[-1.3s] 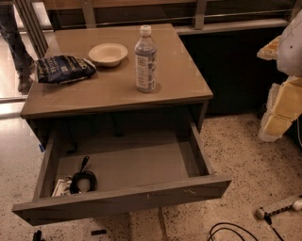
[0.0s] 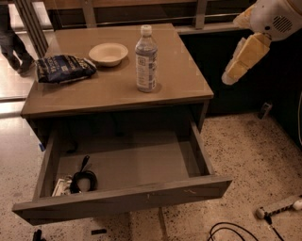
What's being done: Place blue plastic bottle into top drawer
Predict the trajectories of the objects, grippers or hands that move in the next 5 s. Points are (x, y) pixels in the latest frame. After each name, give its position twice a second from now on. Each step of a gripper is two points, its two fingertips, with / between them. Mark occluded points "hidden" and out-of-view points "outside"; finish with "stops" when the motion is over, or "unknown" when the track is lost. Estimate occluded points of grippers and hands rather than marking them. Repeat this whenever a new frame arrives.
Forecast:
robot gripper with yellow fingers: (227, 81)/(235, 22) (194, 56)/(204, 6) (182, 48)/(191, 1) (173, 58)/(184, 13) (162, 66)/(174, 23) (154, 69)/(165, 27) (147, 70)/(156, 30) (142, 64)/(147, 41) (139, 62)/(143, 45) (140, 61)/(144, 44) (142, 62)/(146, 43)

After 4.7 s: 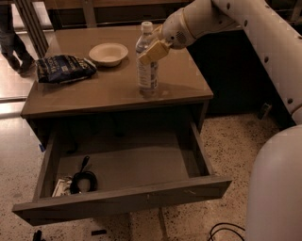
clear plastic bottle with white cap: (147, 59) (149, 61) (151, 72) (153, 81) (153, 100) (153, 120) (152, 132) (150, 142) (148, 147) (147, 149) (146, 149)
robot gripper with yellow fingers: (141, 61)/(144, 44) (142, 65)/(147, 46) (144, 76)/(149, 55) (145, 85)/(150, 63) (145, 104)/(149, 84) (146, 126)/(149, 107) (146, 138)/(149, 120) (145, 148)/(148, 131) (143, 153)/(146, 137) (142, 155)/(145, 139) (142, 155)/(144, 139)

